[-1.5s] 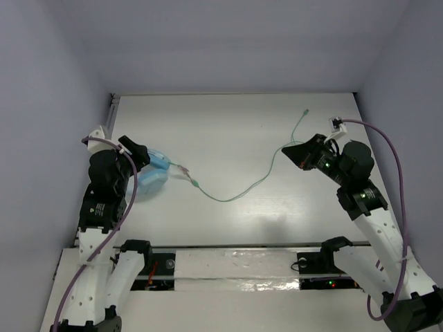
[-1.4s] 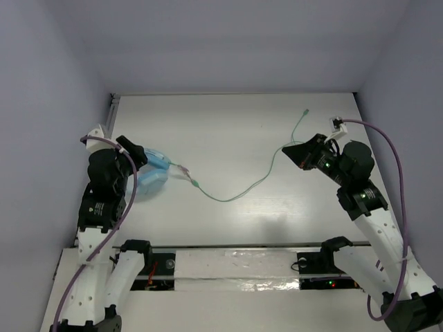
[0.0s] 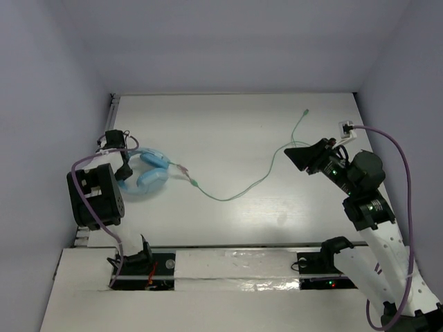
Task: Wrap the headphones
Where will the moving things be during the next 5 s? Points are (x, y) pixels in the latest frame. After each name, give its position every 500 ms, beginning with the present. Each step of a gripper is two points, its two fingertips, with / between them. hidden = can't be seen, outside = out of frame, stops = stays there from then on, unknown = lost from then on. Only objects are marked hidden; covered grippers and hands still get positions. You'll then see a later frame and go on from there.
light blue headphones: (145, 171) (157, 165) (170, 159) (181, 154) (191, 127) (199, 114) (199, 99) (180, 83) (179, 82) (188, 92) (197, 103)
green headphone cable: (249, 168) (253, 166) (257, 163) (261, 162) (266, 148) (267, 142) (267, 135) (255, 136) (243, 142) (233, 156) (223, 170)
robot's left gripper: (115, 183)/(122, 180) (144, 171)/(149, 169) (144, 167)/(152, 164) (156, 162)/(158, 162) (161, 115)/(163, 115) (174, 111)/(176, 111) (177, 93)/(179, 93) (165, 79)/(167, 79) (168, 84)/(169, 83) (177, 115)/(178, 113) (170, 119)/(172, 118)
robot's right gripper: (285, 149)/(290, 149) (284, 150)/(288, 149) (283, 150)/(288, 149) (286, 147)/(286, 147) (253, 150)/(263, 147) (240, 156)/(248, 149) (238, 154)/(246, 148) (239, 150)/(247, 144) (233, 144)/(233, 144) (211, 168)/(211, 168) (216, 181)/(216, 181)

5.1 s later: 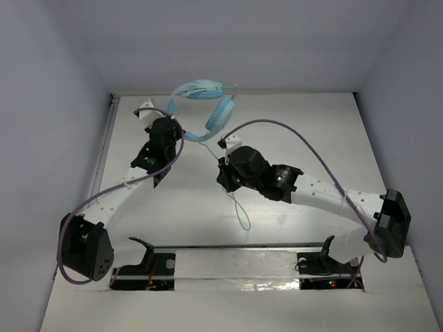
light blue headphones: (204, 109) (215, 138) (227, 167) (234, 180) (232, 177) (229, 173) (227, 171) (227, 157) (231, 153) (230, 147) (225, 126)
green headphone cable: (226, 172) (237, 176) (248, 181) (249, 184) (246, 184) (249, 179) (252, 174) (247, 169) (256, 168) (250, 162) (240, 149)
robot's left gripper: (173, 122)/(175, 121) (192, 142)/(195, 142) (200, 159)/(203, 160) (211, 159)/(214, 161) (205, 154)/(207, 155) (199, 150)/(201, 151) (203, 158)/(206, 160) (196, 131)/(199, 133) (210, 142)/(212, 142) (209, 134)/(211, 135) (200, 110)/(202, 111)
robot's right gripper: (218, 179)/(218, 179) (238, 154)/(238, 154) (258, 139)/(258, 139) (261, 136)/(261, 136) (264, 143)/(267, 142) (280, 130)/(283, 130) (271, 127)/(281, 126) (271, 139)/(279, 138) (268, 112)/(289, 111) (267, 146)/(268, 145) (243, 162)/(255, 155)

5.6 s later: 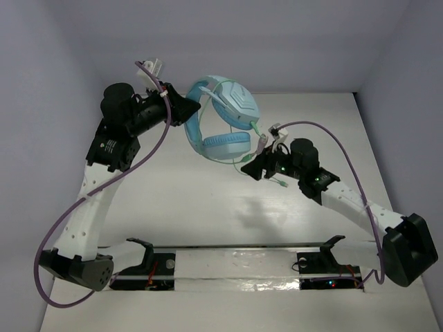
light blue headphones: (223, 117) (222, 110) (221, 104) (219, 101) (214, 94) (208, 90) (217, 119) (230, 153) (234, 165) (236, 177) (238, 186)
green headphone cable: (237, 145) (236, 139) (234, 134) (233, 133) (229, 130) (224, 130) (227, 148) (234, 165) (238, 175) (241, 185) (243, 193)
robot's left gripper: (197, 103)/(199, 103) (195, 93)/(198, 93) (195, 92)/(197, 93) (191, 83)/(193, 84) (190, 82)/(193, 83) (172, 87)/(175, 86) (180, 122)/(183, 121) (198, 144)/(201, 144) (197, 156)/(200, 157) (210, 165)/(212, 167) (213, 165)/(215, 167)
robot's right gripper: (241, 168)/(249, 163) (243, 167)/(251, 163) (251, 155)/(261, 147) (243, 173)/(255, 164) (240, 168)/(240, 168) (222, 196)/(222, 196) (223, 193)/(223, 193) (238, 161)/(238, 161) (250, 156)/(250, 156) (250, 144)/(251, 144) (254, 145)/(255, 144)

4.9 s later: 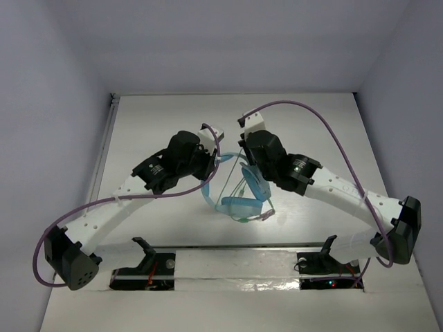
light blue headphones: (238, 187) (238, 182) (241, 168) (242, 160) (248, 167) (249, 174) (246, 180) (243, 185) (238, 181) (233, 161) (234, 134)
green headphone cable: (244, 193) (242, 189) (239, 176) (233, 173) (243, 178) (247, 185) (243, 187) (239, 186) (243, 174) (242, 160) (241, 142)
robot's left gripper: (212, 166)/(215, 168) (213, 160)/(215, 161) (214, 142)/(216, 144) (215, 135)/(217, 137) (222, 141)/(225, 143) (225, 149)/(228, 151) (226, 148)/(229, 150) (217, 162)/(219, 164) (211, 163)/(214, 165) (204, 143)/(206, 144) (202, 129)/(204, 129)
robot's right gripper: (252, 142)/(253, 141) (250, 139)/(256, 136) (239, 142)/(249, 138) (240, 154)/(240, 154) (223, 163)/(231, 154) (213, 160)/(216, 152) (208, 159)/(208, 151) (223, 121)/(223, 121) (255, 96)/(255, 96) (252, 127)/(252, 127) (242, 151)/(242, 151)

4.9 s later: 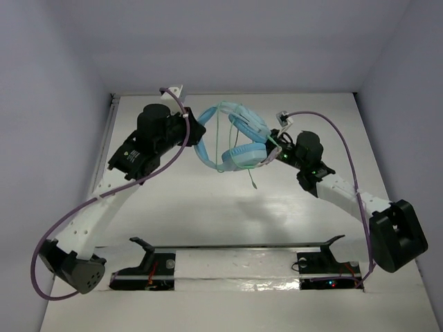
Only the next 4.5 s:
light blue headphones: (234, 136) (233, 129) (234, 133) (235, 137) (242, 154) (244, 156) (249, 158) (249, 154) stops
green headphone cable: (242, 144) (239, 138) (239, 140) (239, 142) (245, 156) (248, 160) (251, 167) stops
robot's left gripper: (201, 127)/(204, 128) (202, 130)/(205, 130) (206, 132)/(208, 131) (206, 141)/(208, 140) (214, 157)/(216, 156) (217, 157)/(219, 157) (220, 157)/(224, 156) (210, 148)/(232, 147) (196, 130)/(221, 127) (164, 125)/(191, 121)
robot's right gripper: (242, 148)/(242, 148) (237, 161)/(237, 161) (237, 173)/(237, 173) (238, 172)/(238, 172) (236, 179)/(236, 179) (232, 161)/(237, 166) (245, 137)/(253, 142) (286, 140)/(286, 140) (282, 144)/(299, 149) (313, 139)/(330, 146)

